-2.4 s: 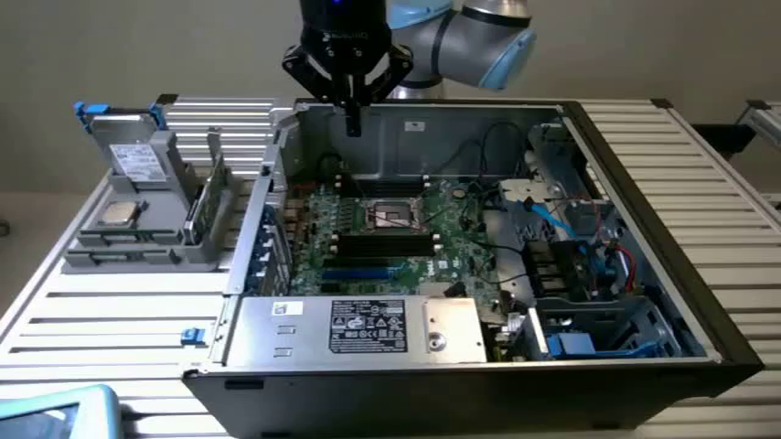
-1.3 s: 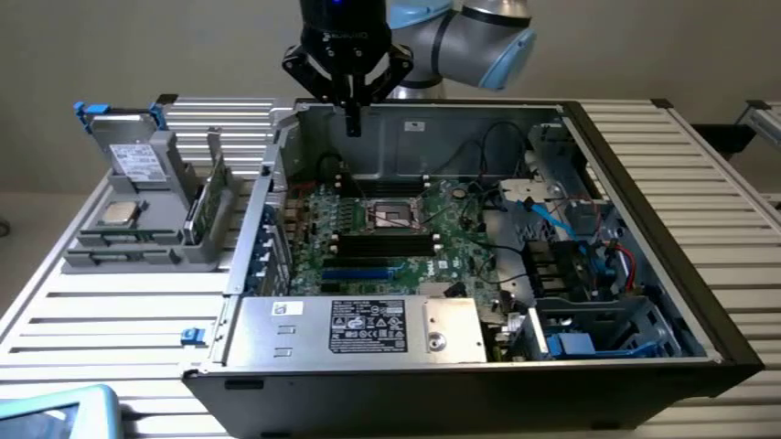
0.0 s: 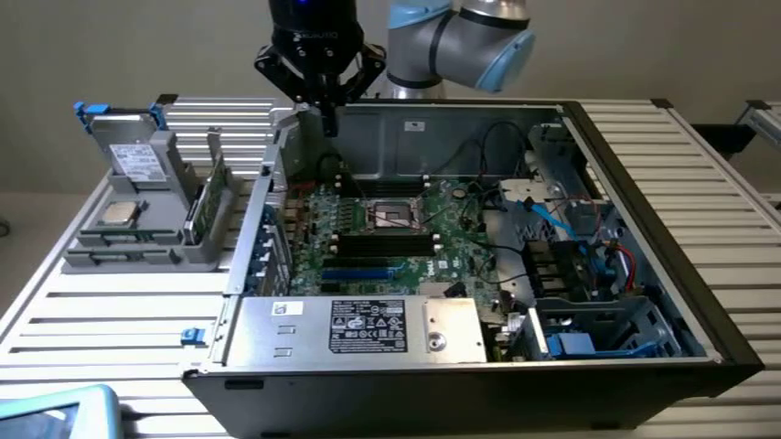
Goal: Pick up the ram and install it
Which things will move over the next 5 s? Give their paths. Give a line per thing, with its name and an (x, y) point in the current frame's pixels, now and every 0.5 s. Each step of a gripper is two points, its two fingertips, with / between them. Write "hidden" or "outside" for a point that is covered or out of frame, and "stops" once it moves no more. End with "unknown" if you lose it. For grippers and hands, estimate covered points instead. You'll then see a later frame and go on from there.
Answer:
gripper: (332, 131)/(331, 131) (315, 131)/(314, 131) (297, 131)/(296, 131) (276, 131)/(275, 131) (256, 131)/(255, 131) (236, 132)/(235, 132) (215, 132)/(214, 132) (195, 132)/(194, 132) (174, 132)/(173, 132) (154, 132)/(153, 132) (133, 132)/(133, 132)

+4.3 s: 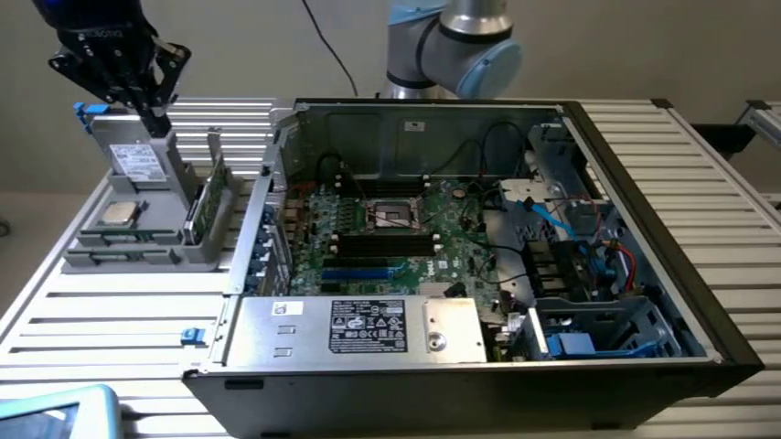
gripper: (162, 132)/(161, 132) (142, 132)/(141, 132) (121, 132)/(120, 132) (101, 132)/(100, 132) (80, 133)/(79, 133) (59, 133)/(58, 133) stops

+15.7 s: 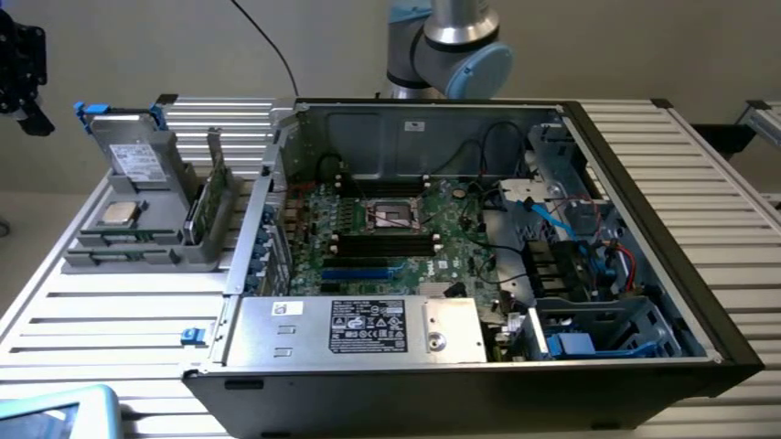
gripper: (43, 132)/(42, 132) (43, 132)/(42, 133) (49, 127)/(36, 138) (54, 121)/(30, 142) (55, 120)/(28, 145) (53, 123)/(28, 148) (56, 129)/(32, 154) (60, 136)/(37, 160) (63, 143)/(41, 167) (67, 150)/(45, 175) (71, 157)/(50, 182)

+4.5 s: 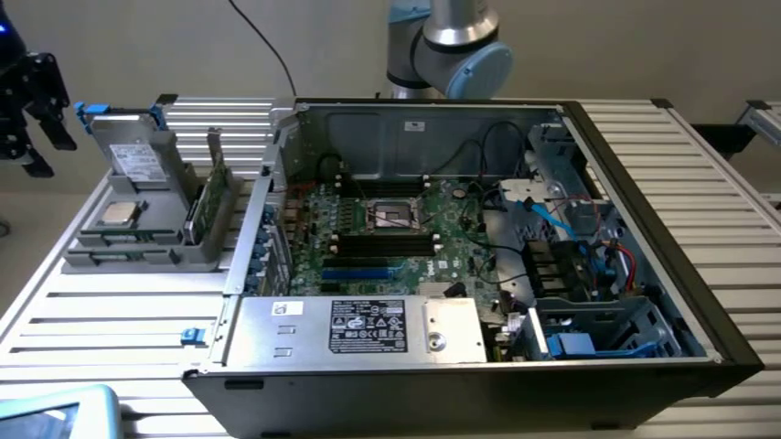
gripper: (67, 150)/(45, 175) (71, 157)/(50, 182) (79, 163)/(58, 188) (83, 168)/(64, 193) (87, 175)/(68, 200) (90, 181)/(72, 207) (96, 187)/(78, 212) (100, 193)/(82, 218) (105, 199)/(88, 224) (108, 205)/(91, 231) (114, 211)/(98, 236)

